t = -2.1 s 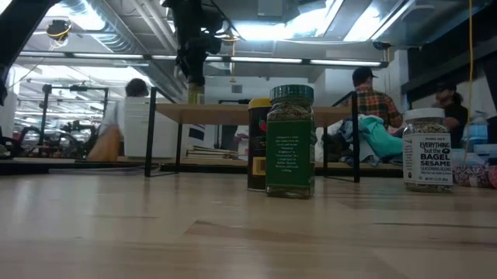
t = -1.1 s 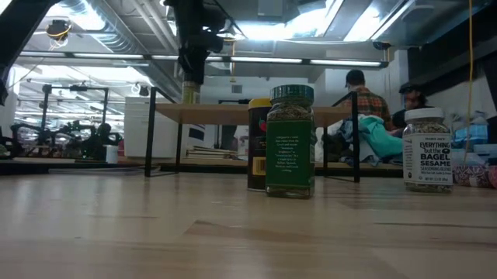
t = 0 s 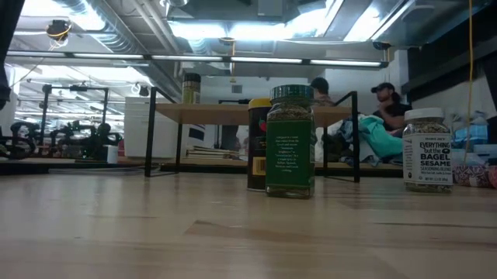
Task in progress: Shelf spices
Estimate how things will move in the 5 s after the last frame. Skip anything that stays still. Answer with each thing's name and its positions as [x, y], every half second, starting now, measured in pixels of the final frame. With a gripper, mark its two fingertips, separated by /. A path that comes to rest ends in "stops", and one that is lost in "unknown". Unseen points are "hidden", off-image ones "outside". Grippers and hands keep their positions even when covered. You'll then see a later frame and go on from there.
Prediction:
dark spice container with yellow lid: [264, 144] [264, 144] [264, 144] [265, 144] [266, 144] [268, 144] [269, 144] [267, 143] [265, 141] [263, 126] [259, 76]
robot's left gripper: [251, 5]/outside [260, 47]/[244, 42] [269, 79]/[250, 71] [287, 105]/[268, 104] [284, 104]/[267, 99] [280, 90]/[265, 86] [276, 98]/[260, 95] [281, 114]/[260, 111] [279, 121]/[263, 120] [273, 109]/[258, 106] [263, 55]/[253, 53]

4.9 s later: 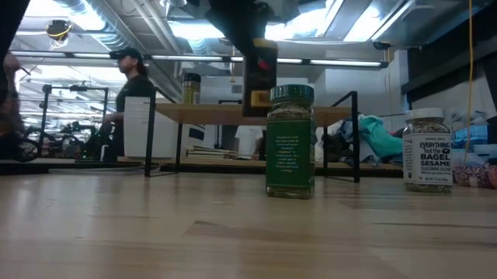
dark spice container with yellow lid: [260, 78] [255, 69] [245, 70] [230, 79] [223, 85] [224, 90] stops
robot's left gripper: [266, 63]/[254, 60] [256, 49]/[253, 48] [245, 55]/[245, 56] [224, 71]/[226, 71] [219, 77]/[221, 76] [223, 88]/[225, 86] [221, 90]/[224, 88] [225, 87]/[228, 84] [236, 59]/[239, 57] [265, 28]/[262, 19] [280, 55]/[263, 46]

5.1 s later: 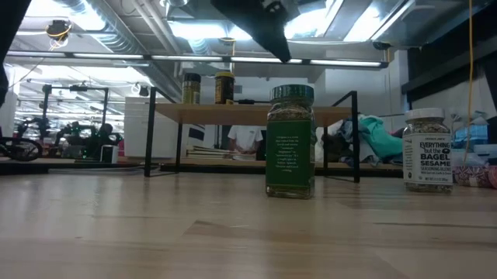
green spice jar: [290, 142] [290, 142] [290, 142] [292, 129] [291, 68] [277, 74] [266, 85] [258, 89] [258, 92] [262, 93] [264, 93]
robot's left gripper: [287, 60]/[270, 49] [301, 78]/[284, 60] [296, 124]/[279, 114] [300, 118]/[293, 112] [306, 37]/[300, 28] [279, 64]/[278, 64] [265, 75]/[265, 75] [261, 76]/[262, 73] [257, 82]/[259, 80] [262, 86]/[264, 83] [265, 85]/[267, 81]

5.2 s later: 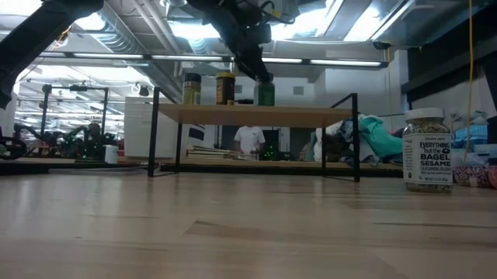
robot's left gripper: [266, 85]/[268, 81] [270, 76]/[272, 74] [273, 25]/[274, 20] outside [286, 7]/outside outside [229, 50]/[237, 36] [266, 91]/[275, 86] [292, 74]/[296, 66] [292, 82]/[296, 74] [294, 78]/[297, 68]
robot's right gripper: outside outside outside outside outside outside [394, 44]/[393, 46] [382, 28]/[377, 43] [413, 44]/[410, 59] [438, 82]/[434, 89] [408, 97]/[410, 103]

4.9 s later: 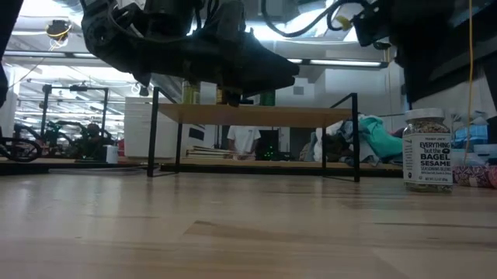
white-capped bagel seasoning jar: [427, 150] [427, 150] [428, 150] [427, 150] [426, 150] [418, 149] [336, 47] [311, 38] [301, 71] [308, 84] [308, 88]
robot's left gripper: [294, 78]/[297, 69] [293, 82]/[296, 73] [294, 81]/[297, 71] [293, 82]/[296, 73] [293, 82]/[296, 72] [293, 82]/[296, 72] [293, 85]/[296, 75] [294, 79]/[297, 68] [293, 86]/[295, 77] [291, 93]/[293, 85] [291, 93]/[293, 85]
robot's right gripper: [412, 96]/[412, 102] [411, 97]/[412, 104] [422, 112]/[423, 115] [421, 111]/[422, 117] [422, 122]/[422, 128] [416, 122]/[417, 127] [343, 25]/[350, 40] [312, 15]/[322, 26] [300, 51]/[308, 57] [305, 67]/[313, 72] [305, 69]/[313, 74]

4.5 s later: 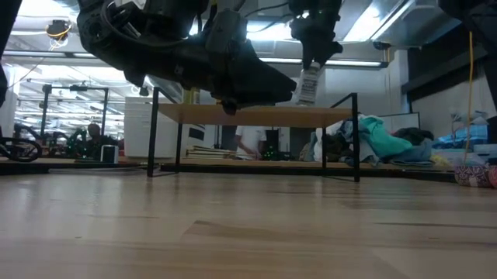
white-capped bagel seasoning jar: [308, 84] [308, 88] [307, 92] [307, 93] [304, 93] [301, 94] stops
robot's left gripper: [291, 93]/[293, 85] [291, 93]/[293, 85] [289, 100]/[291, 92] [288, 102]/[291, 94] [289, 102]/[291, 93] [289, 102]/[291, 93] [288, 103]/[290, 95] [288, 103]/[290, 95] [287, 107]/[288, 99] [286, 106]/[287, 104] [254, 12]/[254, 12]
robot's right gripper: [305, 67]/[313, 72] [305, 69]/[313, 74] [302, 79]/[310, 84] [301, 80]/[310, 84] [298, 78]/[309, 84] [298, 78]/[307, 80] [296, 73]/[306, 74] [292, 67]/[300, 66] outside outside outside

